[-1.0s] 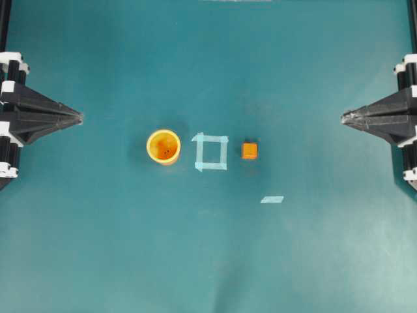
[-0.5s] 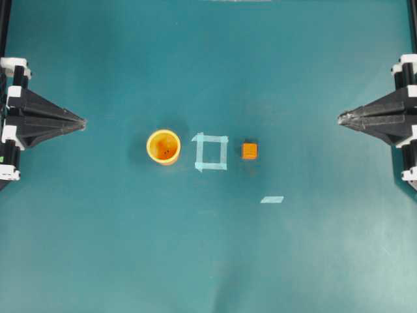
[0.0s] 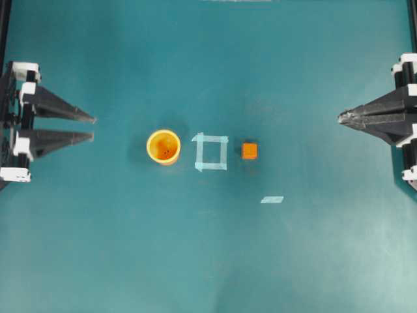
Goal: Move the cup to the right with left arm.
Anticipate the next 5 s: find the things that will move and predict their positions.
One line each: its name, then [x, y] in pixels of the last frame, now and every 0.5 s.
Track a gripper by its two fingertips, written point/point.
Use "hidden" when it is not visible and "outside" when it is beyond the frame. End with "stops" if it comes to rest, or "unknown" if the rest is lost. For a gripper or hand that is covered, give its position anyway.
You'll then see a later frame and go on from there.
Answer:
orange cup: [164, 147] [164, 147] [164, 147] [164, 147] [164, 147] [165, 148] [169, 147] [183, 144] [214, 142] [266, 140] [302, 150]
robot's left gripper: [91, 113]/[89, 138] [116, 116]/[113, 159] [141, 128]/[138, 170] [149, 122]/[149, 160] [160, 126]/[159, 167] [174, 129]/[173, 171] [175, 135]/[175, 167] [184, 127]/[184, 161] [221, 127]/[221, 162] [272, 125]/[273, 161] [309, 137]/[309, 172]

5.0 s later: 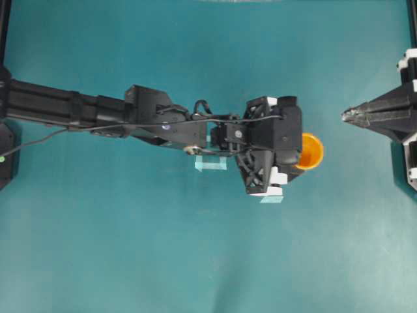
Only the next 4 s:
orange cup: [305, 151] [320, 146] [335, 142] [346, 139] stops
robot's left gripper: [312, 137]/[311, 173] [336, 135]/[336, 171] [344, 125]/[346, 160] [355, 124]/[357, 159] stops

